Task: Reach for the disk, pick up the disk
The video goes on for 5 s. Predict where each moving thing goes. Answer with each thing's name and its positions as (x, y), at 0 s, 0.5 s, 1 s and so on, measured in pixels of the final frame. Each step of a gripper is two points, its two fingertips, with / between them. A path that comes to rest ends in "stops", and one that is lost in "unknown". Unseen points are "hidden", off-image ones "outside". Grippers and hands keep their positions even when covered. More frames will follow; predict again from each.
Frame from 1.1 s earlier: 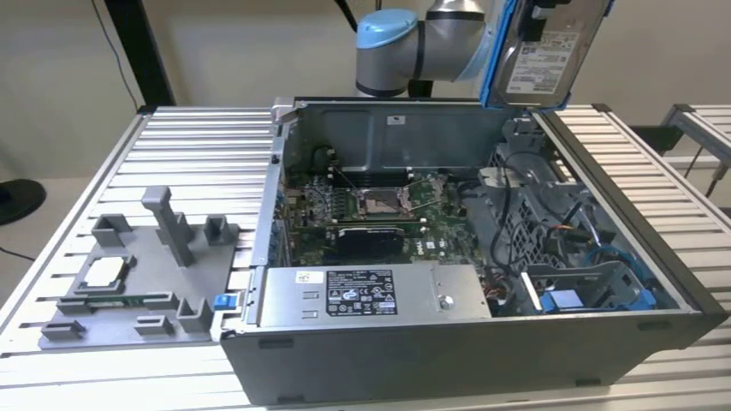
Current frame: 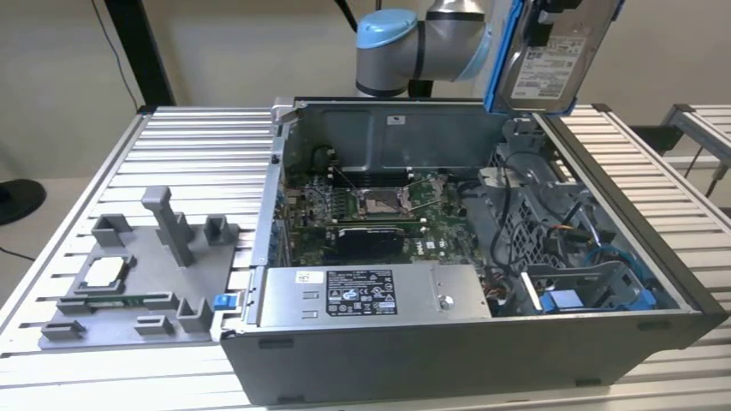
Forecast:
hard disk in blue caddy: (552, 47) (557, 50) (562, 53) (567, 55) (572, 58) (577, 61) (583, 64) (588, 67) (594, 70) (600, 74) (607, 79)
black robot gripper: (537, 45)/(535, 39) (542, 48)/(540, 42) (547, 50)/(544, 45) (552, 53)/(549, 47) (557, 56)/(554, 50) (562, 59)/(559, 53) (568, 62)/(564, 56) (573, 66)/(569, 59) (579, 69)/(575, 62) (585, 73)/(581, 66) (593, 79)/(588, 71)

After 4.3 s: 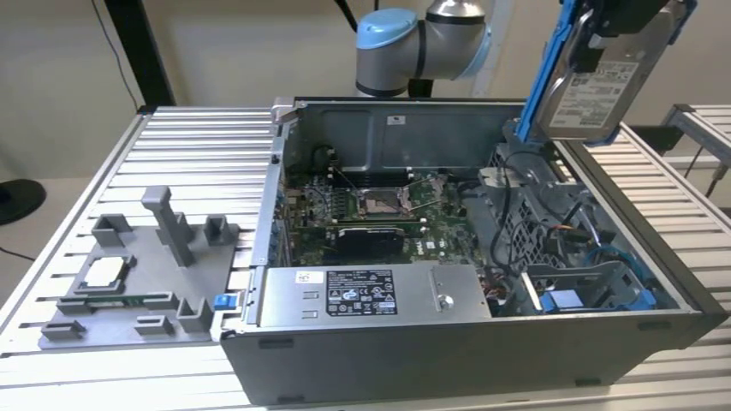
hard disk in blue caddy: (597, 72) (604, 77) (611, 82) (618, 87) (626, 94) (633, 102) (640, 110) (649, 121) (657, 132) (664, 142) (668, 149)
black robot gripper: (583, 71)/(578, 64) (590, 76)/(585, 69) (597, 82)/(592, 75) (604, 88)/(599, 80) (612, 95)/(606, 87) (620, 105)/(614, 96) (629, 115)/(622, 105) (638, 126)/(631, 116) (648, 139)/(640, 128) (655, 149)/(647, 138) (659, 158)/(651, 146)

